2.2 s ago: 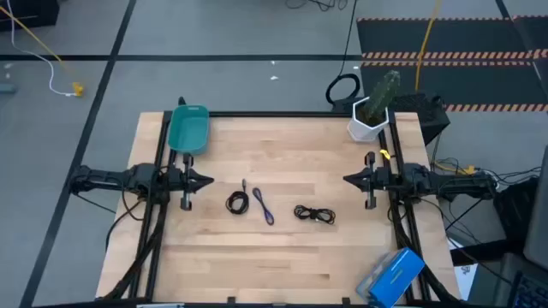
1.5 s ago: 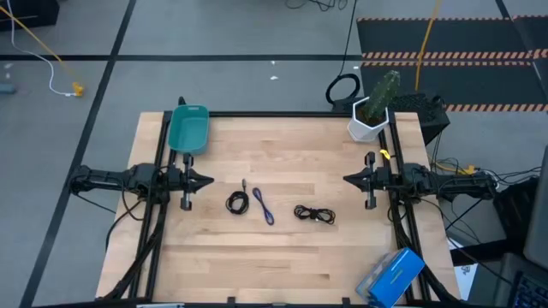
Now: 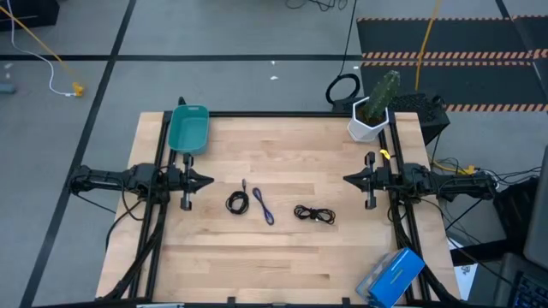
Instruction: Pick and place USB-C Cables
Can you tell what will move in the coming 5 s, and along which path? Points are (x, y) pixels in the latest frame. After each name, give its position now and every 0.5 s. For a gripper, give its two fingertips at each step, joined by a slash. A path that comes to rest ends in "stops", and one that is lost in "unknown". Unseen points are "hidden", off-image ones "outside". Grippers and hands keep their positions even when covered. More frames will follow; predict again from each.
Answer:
robot's left gripper: (214, 180)/(214, 181) (214, 180)/(214, 181) (212, 180)/(212, 181) (206, 174)/(206, 175) (194, 160)/(194, 162) (164, 137)/(164, 139) (164, 138)/(164, 140) (179, 143)/(179, 144) (193, 147)/(193, 149) (196, 148)/(196, 150) (211, 152)/(211, 153)
robot's right gripper: (343, 179)/(343, 179) (343, 179)/(343, 179) (343, 179)/(343, 179) (343, 179)/(343, 179) (344, 178)/(344, 178) (344, 178)/(344, 178) (345, 178)/(345, 178) (360, 166)/(360, 166) (374, 143)/(374, 143) (357, 130)/(357, 130) (336, 147)/(336, 147)

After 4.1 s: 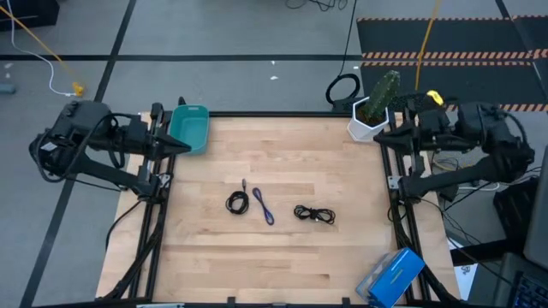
robot's left gripper: (195, 148)/(194, 149) (196, 148)/(196, 150) (216, 156)/(216, 157) (228, 173)/(228, 174) (235, 198)/(234, 201) (237, 203)/(236, 214) (238, 208)/(237, 219) (238, 210)/(237, 221) (238, 213)/(237, 219) stops
robot's right gripper: (371, 139)/(371, 139) (353, 132)/(353, 132) (332, 151)/(332, 151) (317, 169)/(317, 169) (313, 184)/(313, 184) stops

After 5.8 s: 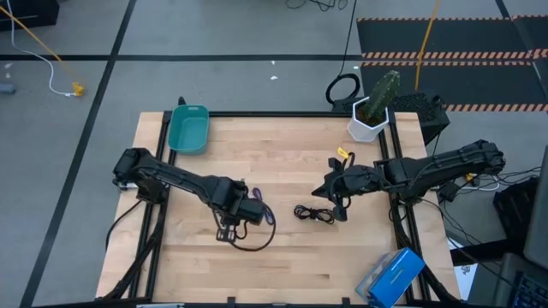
round coiled black cable: (241, 201) (241, 198) (237, 192) (217, 172) (215, 151) (213, 125) (200, 101) (186, 89) (177, 90) (180, 105) (188, 120)
robot's left gripper: (236, 214)/(236, 217) (231, 210)/(230, 213) (232, 206)/(231, 210) (215, 188)/(214, 192) (217, 165)/(217, 169) (217, 140)/(217, 143) (208, 113)/(208, 116) (192, 96)/(193, 98) (182, 102)/(184, 104) (188, 113)/(189, 114) (195, 125)/(197, 127)

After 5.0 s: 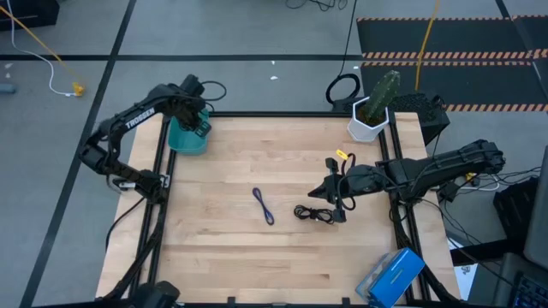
round coiled black cable: (188, 120) (192, 128) (193, 131) (195, 134) stops
robot's left gripper: (195, 125)/(197, 127) (199, 133)/(200, 135) (199, 137)/(201, 139) (199, 136)/(202, 138) (195, 131)/(201, 136) (197, 139)/(199, 142) (207, 165)/(207, 165) (242, 172)/(242, 172) (247, 177)/(247, 178) stops
robot's right gripper: (308, 194)/(308, 193) (308, 193)/(308, 193) (308, 193)/(308, 193) (308, 193)/(308, 193) (307, 193)/(307, 193) (307, 193)/(307, 193) (307, 192)/(307, 192) (307, 191)/(307, 191) (310, 196)/(310, 196) (323, 198)/(323, 198) (341, 206)/(341, 206)

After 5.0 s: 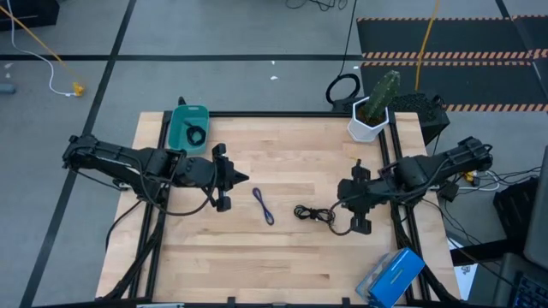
figure-eight bundled black cable: (314, 215) (314, 215) (314, 215) (314, 215) (314, 215) (315, 214) (315, 214) (314, 215) (315, 210) (320, 199) (312, 194)
robot's right gripper: (341, 206)/(341, 206) (337, 210)/(337, 210) (332, 222)/(332, 214) (327, 226)/(327, 215) (325, 225)/(325, 214) (325, 224)/(325, 216) (325, 220)/(325, 220) (324, 223)/(324, 222) (327, 217)/(327, 216) (338, 205)/(338, 204) (332, 203)/(332, 201)

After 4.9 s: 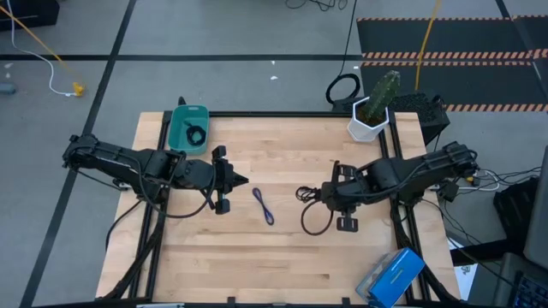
figure-eight bundled black cable: (318, 196) (291, 185) (284, 183) (283, 184) (283, 185) (283, 184) (284, 185) (281, 187) (276, 187) (267, 186) (263, 185)
robot's left gripper: (249, 180)/(249, 181) (256, 181)/(256, 183) (259, 191)/(259, 198) (278, 192)/(277, 209) (277, 180)/(277, 193) (280, 178)/(280, 184) (280, 180)/(280, 182) (275, 183)/(275, 185) (271, 183)/(270, 185) (259, 181)/(259, 183) (255, 181)/(255, 182)
robot's right gripper: (334, 203)/(334, 201) (306, 194)/(306, 192) (293, 198)/(293, 197) (294, 204)/(294, 203) (296, 196)/(296, 195) (295, 196)/(295, 195) (294, 204)/(295, 198) (297, 208)/(299, 196) (295, 207)/(298, 191) (308, 206)/(311, 191) (315, 210)/(316, 195)

